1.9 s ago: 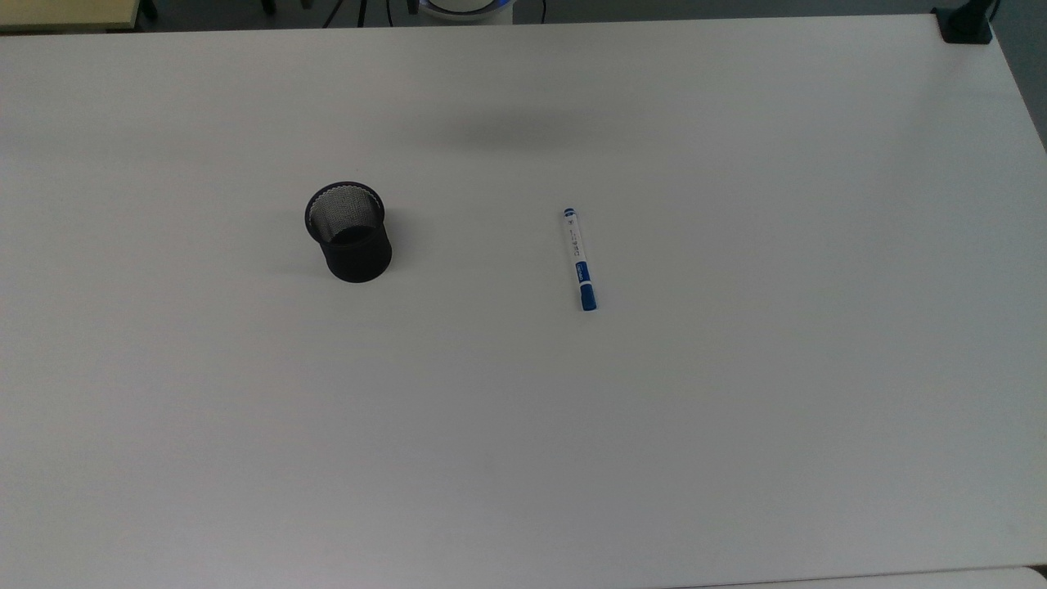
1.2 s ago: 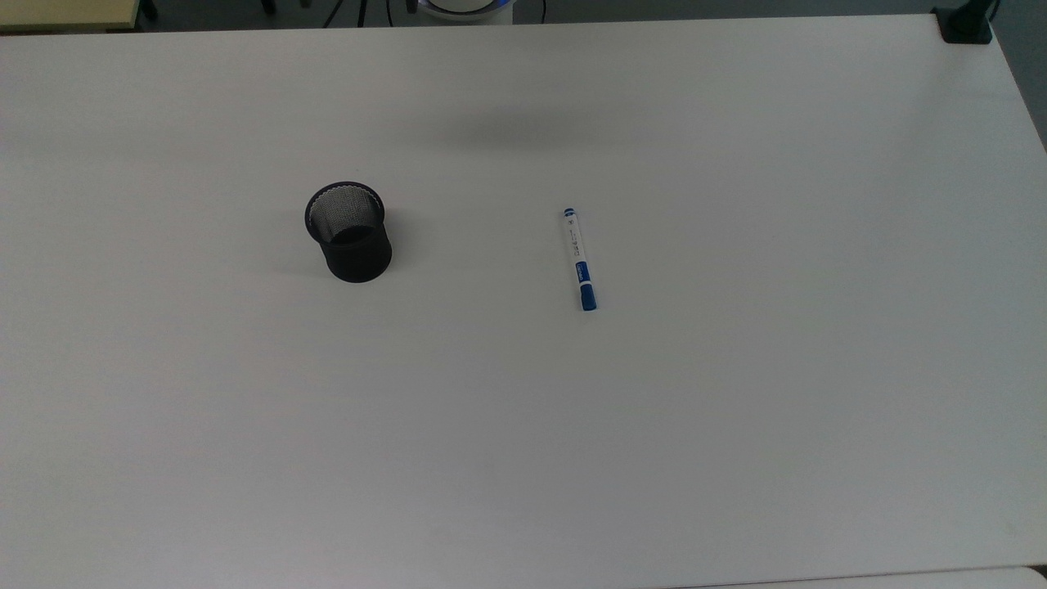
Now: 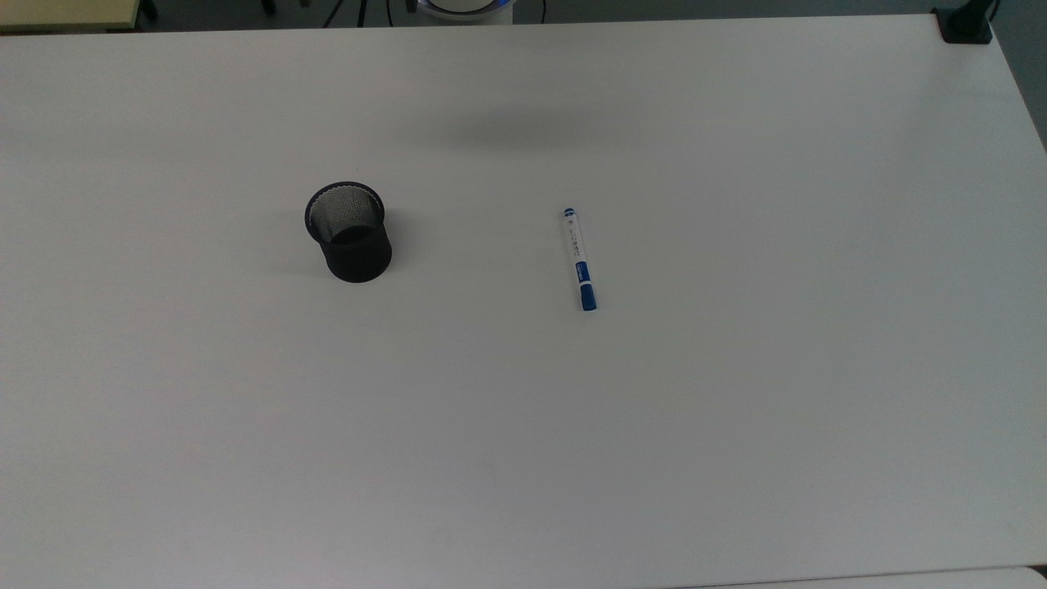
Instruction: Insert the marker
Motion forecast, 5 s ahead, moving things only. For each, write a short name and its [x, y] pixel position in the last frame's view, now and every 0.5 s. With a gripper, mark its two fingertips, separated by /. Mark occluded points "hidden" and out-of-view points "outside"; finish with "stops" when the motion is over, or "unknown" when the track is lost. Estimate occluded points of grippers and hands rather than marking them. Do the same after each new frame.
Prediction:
blue and white marker: [579, 259] [579, 259] [579, 259] [579, 259] [579, 259] [579, 259] [579, 259] [576, 260] [573, 261] [551, 232] [479, 185]
gripper: outside/[409, 4] [307, 5]/[410, 3] [345, 44]/[440, 28] [431, 123]/[521, 120] [503, 194]/[585, 192] [535, 252]/[610, 251] [550, 277]/[618, 275] [557, 290]/[603, 291] [575, 295]/[588, 295] [553, 268]/[568, 269] [471, 202]/[487, 205]

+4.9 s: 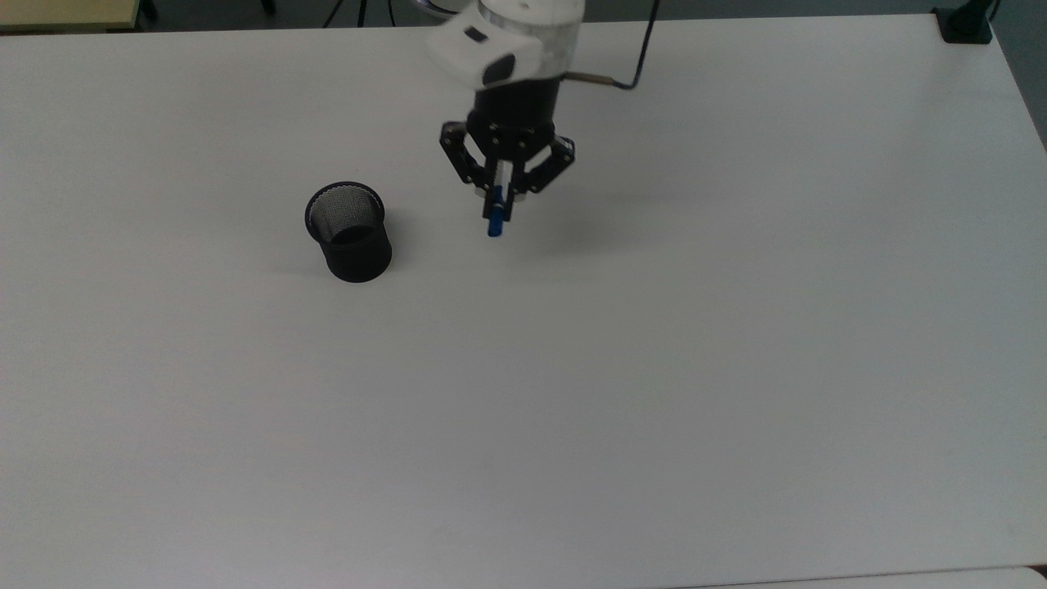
blue and white marker: [501, 190] [420, 170] [343, 168] [307, 198] [323, 216] [337, 224] [339, 228] [344, 232] stops
gripper: [492, 218]/[508, 220] [408, 171]/[424, 174] [317, 176]/[334, 180] [281, 220]/[297, 222] [295, 235]/[311, 237] [318, 242]/[334, 244] [319, 247]/[335, 248] [319, 249]/[335, 250] [307, 245]/[344, 248] [271, 224]/[342, 235] [278, 173]/[365, 200]

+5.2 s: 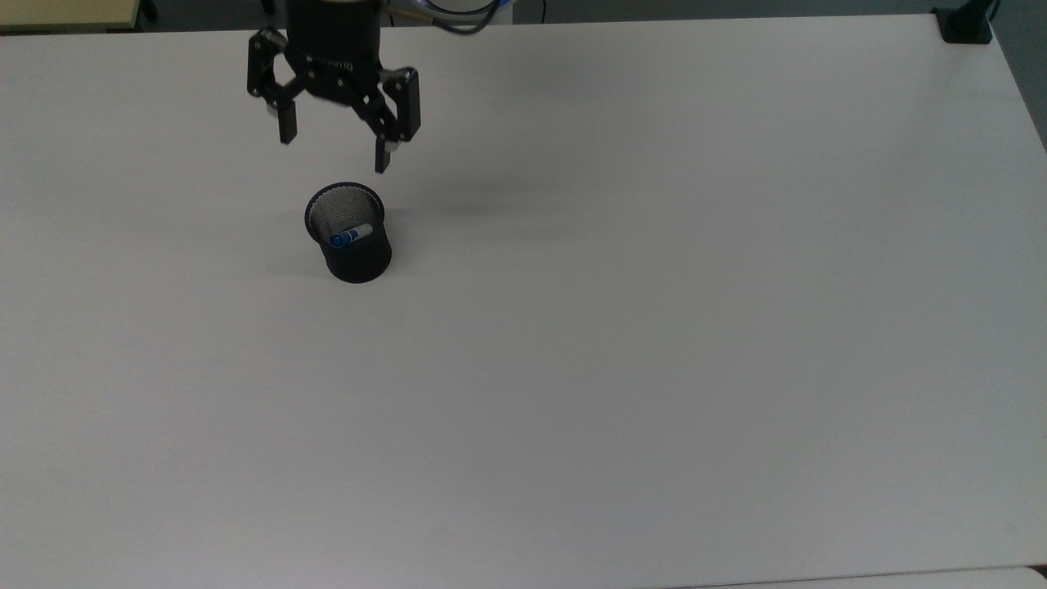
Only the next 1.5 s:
gripper: [287, 141]/[376, 171] [324, 48]/[409, 78] [303, 3]/[394, 24] outside/[365, 11]

